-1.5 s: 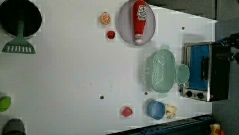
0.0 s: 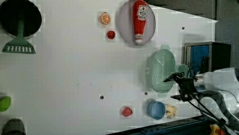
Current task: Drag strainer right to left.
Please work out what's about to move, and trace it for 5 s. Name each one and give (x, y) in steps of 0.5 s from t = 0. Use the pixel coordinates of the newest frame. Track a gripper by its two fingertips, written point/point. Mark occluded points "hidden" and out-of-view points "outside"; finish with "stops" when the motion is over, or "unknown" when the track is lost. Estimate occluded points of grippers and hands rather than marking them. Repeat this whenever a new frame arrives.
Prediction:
green oval strainer: (160, 71) (160, 71) (159, 71) (156, 71) (149, 68) (140, 71) (131, 71) (121, 67) (109, 67) (100, 67) (97, 66)
black robot gripper: (164, 81)/(171, 97) (157, 62)/(160, 78) (149, 67)/(150, 83) (146, 66)/(145, 82) (140, 64)/(140, 80) (130, 66)/(130, 83) (121, 66)/(120, 82) (109, 61)/(108, 78) (96, 61)/(95, 79) (83, 61)/(83, 80) (80, 61)/(80, 80)

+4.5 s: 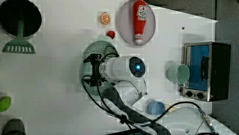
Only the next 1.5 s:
black robot gripper: (83, 61)/(83, 80) (80, 61)/(80, 80) (94, 57)/(96, 77) (156, 34)/(159, 56)

